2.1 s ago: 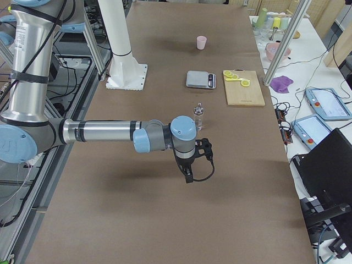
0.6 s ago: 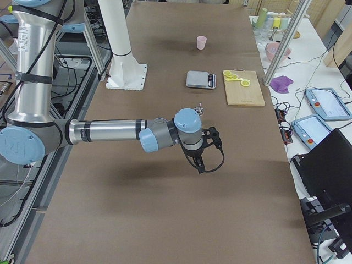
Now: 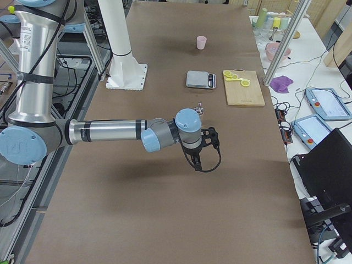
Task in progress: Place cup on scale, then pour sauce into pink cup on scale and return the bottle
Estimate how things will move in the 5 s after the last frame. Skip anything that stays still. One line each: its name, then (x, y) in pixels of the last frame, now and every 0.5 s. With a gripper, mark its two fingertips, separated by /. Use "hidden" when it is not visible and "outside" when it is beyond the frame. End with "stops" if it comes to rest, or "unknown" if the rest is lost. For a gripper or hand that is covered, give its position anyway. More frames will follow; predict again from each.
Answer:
pink cup: (201, 42) (201, 42) (201, 42) (201, 42) (202, 42) (202, 42) (202, 46) (202, 52) (202, 59) (202, 63) (201, 66)
robot's left gripper: outside/(206, 2) (205, 18)/(204, 22) (202, 31)/(202, 35) (204, 36)/(204, 38) (204, 37)/(204, 38) (203, 37)/(203, 38) (206, 37)/(206, 37) (209, 41)/(209, 41) (203, 53)/(203, 53) (202, 59)/(203, 59) (201, 61)/(201, 61)

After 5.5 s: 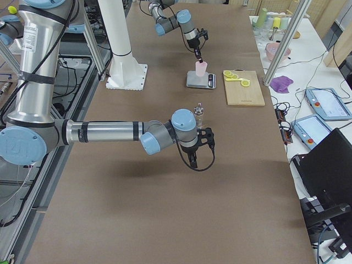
robot's left gripper: (202, 62)/(202, 63) (203, 64)/(203, 64) (203, 64)/(203, 64) (203, 64)/(203, 64) (203, 64)/(203, 64) (203, 64)/(203, 64) (203, 59)/(202, 63) (206, 39)/(204, 46) (213, 15)/(209, 22) outside/(209, 3) outside
robot's right gripper: (191, 148)/(194, 165) (191, 149)/(194, 165) (191, 149)/(194, 165) (191, 148)/(194, 165) (191, 149)/(194, 165) (191, 149)/(194, 165) (191, 149)/(194, 165) (193, 144)/(195, 160) (193, 133)/(195, 149) (190, 119)/(190, 134) (185, 113)/(184, 126)

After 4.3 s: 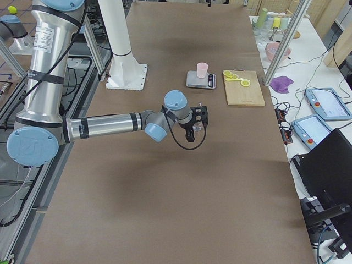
robot's left gripper: (214, 3)/(209, 9) outside/(207, 0) outside outside stops
robot's right gripper: (193, 126)/(194, 141) (186, 114)/(186, 128) (183, 112)/(183, 125) (184, 112)/(184, 125) (185, 113)/(185, 125) (187, 114)/(186, 126) (187, 118)/(188, 130) (189, 119)/(189, 130) (192, 117)/(193, 129) (197, 117)/(198, 128) (199, 117)/(200, 128)

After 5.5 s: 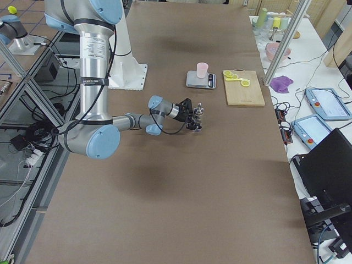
clear glass sauce bottle: (197, 118) (198, 114) (199, 111) (200, 108) (202, 104) (204, 96) (203, 89) (200, 83) (198, 80) (196, 78) (197, 75)
robot's right gripper: (200, 119)/(201, 128) (201, 116)/(202, 124) (202, 112)/(204, 119) (202, 109)/(204, 117) (203, 107)/(205, 115) (205, 102)/(207, 107) (206, 95)/(207, 98) (203, 91)/(203, 93) (200, 90)/(200, 89) (198, 87)/(199, 85) (198, 84)/(199, 81)

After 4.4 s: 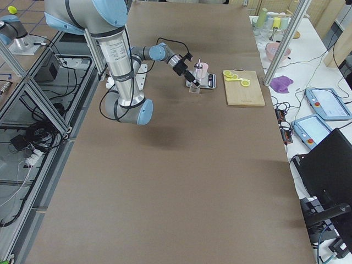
robot's right gripper: (198, 87)/(199, 85) (198, 84)/(199, 82) (199, 85)/(200, 81) (201, 85)/(202, 81) (202, 85)/(204, 80) (203, 86)/(205, 81) (203, 85)/(205, 79) (203, 85)/(205, 79) (203, 83)/(205, 77) stops

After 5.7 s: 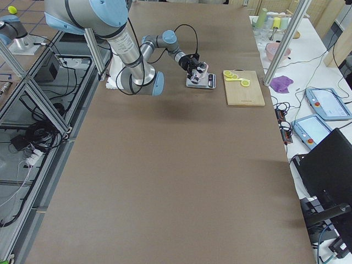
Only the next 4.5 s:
clear glass sauce bottle: (198, 73) (198, 73) (198, 72) (198, 71) (198, 71) (199, 70) (200, 69) (201, 68) (203, 68) (205, 69)
robot's right gripper: (199, 82)/(201, 74) (199, 80)/(201, 72) (199, 80)/(201, 72) (199, 80)/(201, 72) (199, 80)/(201, 72) (199, 79)/(201, 71) (201, 78)/(202, 71) (202, 79)/(203, 73) (203, 78)/(205, 76) (205, 80)/(207, 80)

